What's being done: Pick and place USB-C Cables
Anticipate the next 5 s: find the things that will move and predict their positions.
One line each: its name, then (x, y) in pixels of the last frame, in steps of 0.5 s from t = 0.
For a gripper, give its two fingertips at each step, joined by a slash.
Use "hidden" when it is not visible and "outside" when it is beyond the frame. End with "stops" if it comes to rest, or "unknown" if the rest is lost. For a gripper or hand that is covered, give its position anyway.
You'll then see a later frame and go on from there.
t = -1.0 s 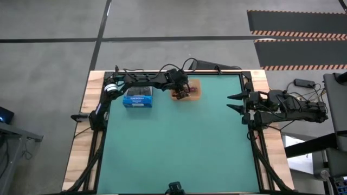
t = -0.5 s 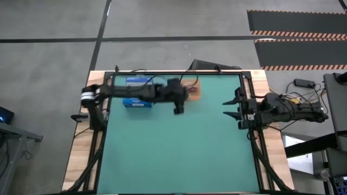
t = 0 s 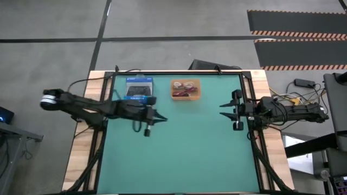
robot's left gripper: (168, 120)/(168, 120) (148, 114)/(148, 114) (139, 113)/(139, 113) (134, 112)/(134, 112) (136, 114)/(136, 114) (137, 115)/(137, 115) stops
robot's right gripper: (219, 113)/(219, 107) (219, 110)/(219, 110) (218, 111)/(218, 111) (222, 109)/(222, 109) (228, 109)/(228, 109) (223, 113)/(223, 113) stops

